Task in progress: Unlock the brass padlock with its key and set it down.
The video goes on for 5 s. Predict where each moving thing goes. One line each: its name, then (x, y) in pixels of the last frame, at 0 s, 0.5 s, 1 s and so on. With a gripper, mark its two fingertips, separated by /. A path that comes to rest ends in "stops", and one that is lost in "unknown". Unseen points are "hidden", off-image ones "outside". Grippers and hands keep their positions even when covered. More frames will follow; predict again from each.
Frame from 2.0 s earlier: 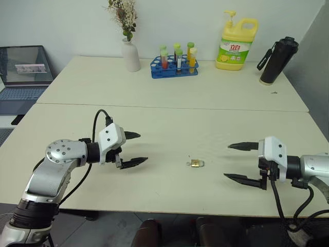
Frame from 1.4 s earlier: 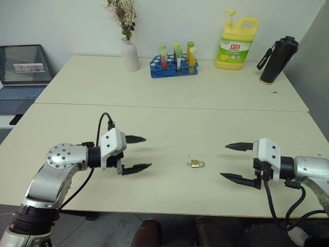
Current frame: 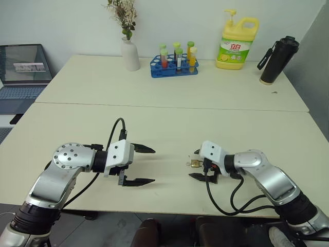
brass padlock: (197, 164) (196, 164) (207, 138) (205, 130) (201, 125) (200, 124) (200, 125) (200, 125) (200, 126) (199, 128) (200, 126)
small silver key: (189, 164) (188, 164) (199, 137) (197, 129) (193, 124) (192, 124) (192, 125) (192, 125) (192, 125) (191, 128) (192, 125)
left gripper: (156, 152)/(155, 180) (157, 153)/(156, 181) (158, 136)/(164, 160) (170, 125)/(178, 145) (183, 118)/(192, 135) (188, 118)/(195, 131) (192, 122)/(195, 128) (194, 125)/(195, 126) (195, 124)/(195, 126) (193, 126)/(193, 129) (195, 122)/(197, 133)
right gripper: (194, 153)/(189, 174) (192, 161)/(190, 168) (204, 133)/(202, 140) (202, 124)/(201, 133) (199, 120)/(197, 128) (198, 119)/(196, 128) (198, 120)/(196, 128) (198, 120)/(196, 129) (198, 120)/(196, 129) (196, 123)/(195, 132) (198, 120)/(197, 129)

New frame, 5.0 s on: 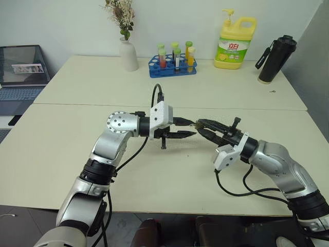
brass padlock: (200, 126) (201, 125) (200, 125) (199, 126) (199, 126) (199, 125) (199, 126) (197, 130) (197, 134) stops
left gripper: (195, 122)/(197, 133) (197, 120)/(201, 133) (198, 118)/(204, 131) (198, 122)/(202, 128) (198, 122)/(202, 128) (198, 121)/(201, 127) (198, 122)/(200, 128) (197, 126)/(199, 133) (197, 130)/(199, 136) stops
right gripper: (198, 120)/(197, 129) (199, 120)/(197, 128) (198, 120)/(197, 129) (197, 122)/(196, 132) (197, 122)/(196, 132) (215, 123)/(210, 135) (205, 129)/(205, 131) (205, 129)/(204, 130) (204, 133)/(204, 134) (204, 135)/(204, 137) (204, 137)/(204, 139)

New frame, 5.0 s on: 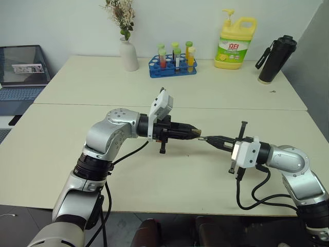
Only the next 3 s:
brass padlock: (197, 134) (197, 134) (196, 135) (197, 145) (197, 151) (195, 151) (193, 152)
left gripper: (197, 129)/(199, 136) (197, 129)/(199, 136) (196, 130)/(197, 136) (196, 140)/(199, 146) (194, 141)/(198, 148) (187, 134)/(193, 145) (167, 121)/(174, 136)
right gripper: (204, 137)/(204, 139) (204, 140)/(204, 142) (204, 140)/(204, 142) (212, 140)/(209, 153) (212, 142)/(208, 164) (212, 145)/(207, 169) (214, 146)/(209, 171)

